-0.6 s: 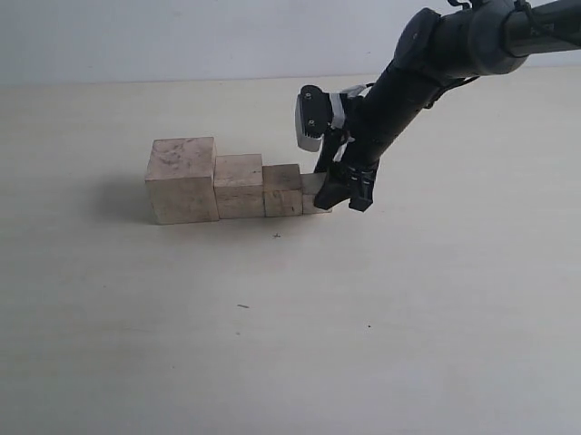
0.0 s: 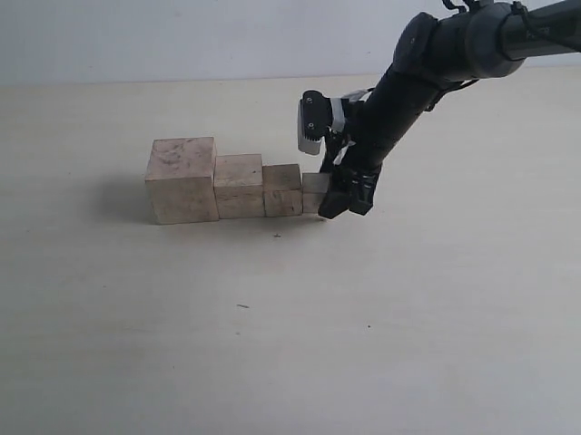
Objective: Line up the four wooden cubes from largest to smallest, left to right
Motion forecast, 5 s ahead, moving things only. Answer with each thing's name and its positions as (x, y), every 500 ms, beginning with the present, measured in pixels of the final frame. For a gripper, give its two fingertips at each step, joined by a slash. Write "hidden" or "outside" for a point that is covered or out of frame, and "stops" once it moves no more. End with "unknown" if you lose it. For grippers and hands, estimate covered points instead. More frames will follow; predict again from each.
robot's right gripper: (324, 215)/(323, 183) (342, 184)/(349, 146) (352, 189)/(362, 151) (344, 197)/(356, 161) (335, 194)/(349, 161) (330, 195)/(346, 164) (376, 104)/(376, 104) (467, 10)/(468, 10) outside outside outside

